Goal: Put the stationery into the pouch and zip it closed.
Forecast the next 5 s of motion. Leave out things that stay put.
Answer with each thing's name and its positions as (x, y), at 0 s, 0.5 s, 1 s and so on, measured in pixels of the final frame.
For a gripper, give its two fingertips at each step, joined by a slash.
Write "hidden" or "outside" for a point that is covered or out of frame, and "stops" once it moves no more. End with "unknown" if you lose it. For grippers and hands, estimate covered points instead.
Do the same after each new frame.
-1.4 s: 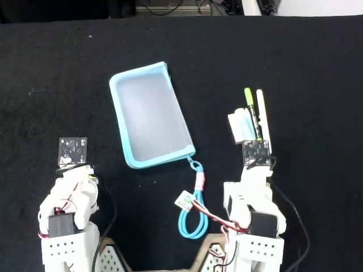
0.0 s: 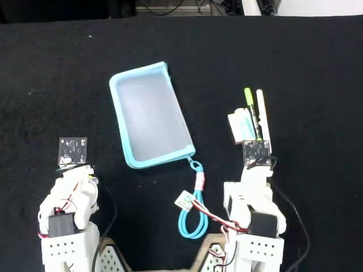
blue translucent zipper pouch: (151, 116) (151, 116) (151, 116) (151, 116) (151, 116) (151, 116) (150, 112) (143, 108) (132, 102) (118, 113) (113, 124)
left gripper: (78, 169)/(86, 169) (73, 151)/(86, 149) (68, 134)/(85, 130) (69, 131)/(87, 126) (73, 139)/(90, 133) (74, 140)/(91, 135) (81, 137)/(98, 134) (94, 133)/(112, 132) (111, 134)/(130, 136) (105, 138)/(123, 139) (95, 141)/(114, 144)
right gripper: (245, 176)/(252, 176) (222, 175)/(229, 174) (200, 175)/(207, 172) (194, 173)/(206, 169) (199, 172)/(220, 165) (194, 181)/(209, 176) (194, 164)/(201, 160) (173, 137)/(180, 132) (153, 130)/(159, 124) (141, 142)/(147, 136) (134, 153)/(140, 146)

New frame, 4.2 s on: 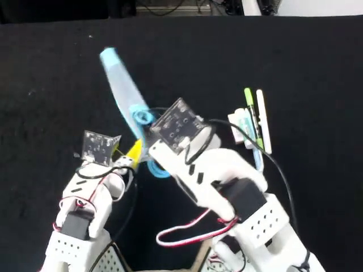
blue translucent zipper pouch: (128, 97) (112, 124) (114, 124) (116, 124) (118, 124) (120, 124) (121, 123) (121, 121) (120, 118) (120, 116) (126, 125)
left gripper: (121, 135)/(140, 139) (94, 139)/(112, 139) (95, 143)/(116, 147) (97, 146)/(120, 156) (97, 148)/(121, 159) (95, 146)/(116, 156) (95, 145)/(112, 154) (98, 144)/(111, 151) (101, 143)/(110, 147) (95, 138)/(102, 141) (86, 130)/(92, 133)
right gripper: (151, 125)/(157, 119) (134, 153)/(140, 147) (134, 152)/(140, 146) (134, 152)/(140, 145) (134, 151)/(140, 145) (134, 151)/(140, 145) (134, 151)/(140, 145) (136, 150)/(142, 143) (138, 148)/(144, 142) (150, 140)/(156, 134) (177, 133)/(184, 127)

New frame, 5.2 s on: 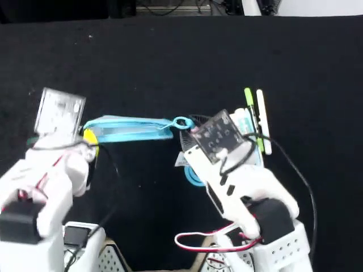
blue translucent zipper pouch: (129, 129) (135, 129) (133, 130) (133, 131) (136, 128) (137, 124) (138, 120) (138, 117) stops
white and pink eraser: (236, 128) hidden (236, 128) (236, 128) hidden hidden hidden hidden (236, 128) (234, 132) (231, 148)
left gripper: (83, 127)/(88, 129) (96, 126)/(104, 128) (94, 128)/(100, 130) (95, 137)/(102, 138) (97, 133)/(104, 135) (98, 132)/(105, 134) (100, 131)/(107, 133) stops
right gripper: (188, 130)/(195, 124) (186, 129)/(193, 123) (184, 131)/(191, 125) (185, 135)/(192, 129) (196, 135)/(203, 129) (210, 132)/(222, 128) (223, 129)/(240, 126) (232, 127)/(253, 124) (228, 126)/(245, 122) (229, 130)/(241, 127) (225, 143)/(237, 141)

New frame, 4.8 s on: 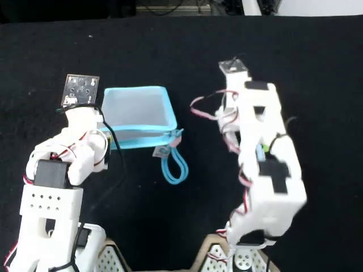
white and pink eraser: (231, 138) (230, 164) (229, 169) hidden hidden (137, 135) (133, 133) (136, 136) (142, 137) (130, 117) (121, 103)
right gripper: (227, 134)/(237, 132) (222, 157)/(238, 153) (223, 160)/(234, 158) (226, 140)/(236, 138) (178, 136)/(188, 129) (128, 136)/(138, 125) (125, 136)/(135, 124) (129, 140)/(138, 127) (135, 141)/(147, 123) (169, 138)/(184, 122) (235, 133)/(254, 127)

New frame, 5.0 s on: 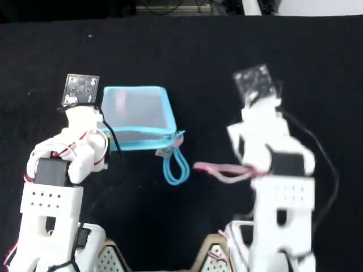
green and white glue stick: hidden (249, 129) (248, 128) (243, 133) (232, 152) (229, 169) (231, 178) (220, 164) (199, 132) (146, 128) (133, 130)
right gripper: (242, 133)/(261, 128) (244, 125)/(263, 124) (239, 119)/(254, 120) (235, 124)/(248, 123) (224, 144)/(237, 141) (219, 158)/(233, 154) (218, 165)/(233, 160) (208, 156)/(219, 150) (189, 131)/(201, 123) (133, 126)/(147, 116) (120, 128)/(134, 116)

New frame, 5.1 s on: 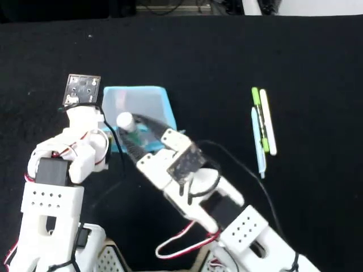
green and white glue stick: (132, 130) (168, 137) (204, 144) (226, 157) (228, 164) (229, 168) (229, 171) (227, 159) (218, 140) (179, 138) (146, 136)
right gripper: (119, 128)/(133, 116) (157, 135)/(171, 126) (195, 141)/(208, 135) (218, 150)/(231, 146) (219, 153)/(232, 150) (218, 151)/(234, 148) (219, 153)/(234, 151) (218, 143)/(231, 140) (210, 124)/(224, 121) (168, 131)/(183, 122) (134, 136)/(149, 124)

